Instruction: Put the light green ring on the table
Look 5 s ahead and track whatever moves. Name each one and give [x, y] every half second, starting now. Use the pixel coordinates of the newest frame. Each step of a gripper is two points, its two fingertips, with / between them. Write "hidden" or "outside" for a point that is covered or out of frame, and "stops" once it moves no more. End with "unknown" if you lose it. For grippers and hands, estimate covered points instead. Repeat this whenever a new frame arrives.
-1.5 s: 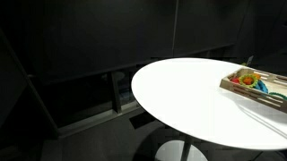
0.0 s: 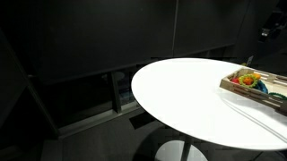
light green ring: [248, 81] [248, 81] [248, 81] [248, 81] [248, 81] [247, 81] [246, 81] [245, 80] [241, 74] [235, 68] [225, 70]
gripper: [272, 41]/[262, 42] [261, 58]/[251, 60] [259, 67]/[249, 70] [259, 72]/[249, 75] [258, 75]/[249, 78] [255, 77]/[251, 78] [254, 78]/[252, 78] [253, 77]/[252, 77] [251, 68]/[250, 69] [244, 63]/[242, 63] [233, 64]/[231, 65]

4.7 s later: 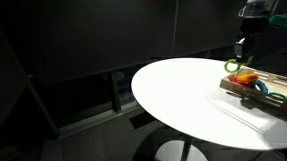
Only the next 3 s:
light green ring: [232, 66] [222, 72] [219, 84] [220, 90] [222, 93] [224, 97] [224, 97]
gripper: [240, 62]/[239, 63] [230, 68]/[228, 68] [226, 79]/[224, 80] [227, 85]/[225, 86] [230, 83]/[225, 86] [235, 74]/[224, 80] [243, 61]/[232, 67]

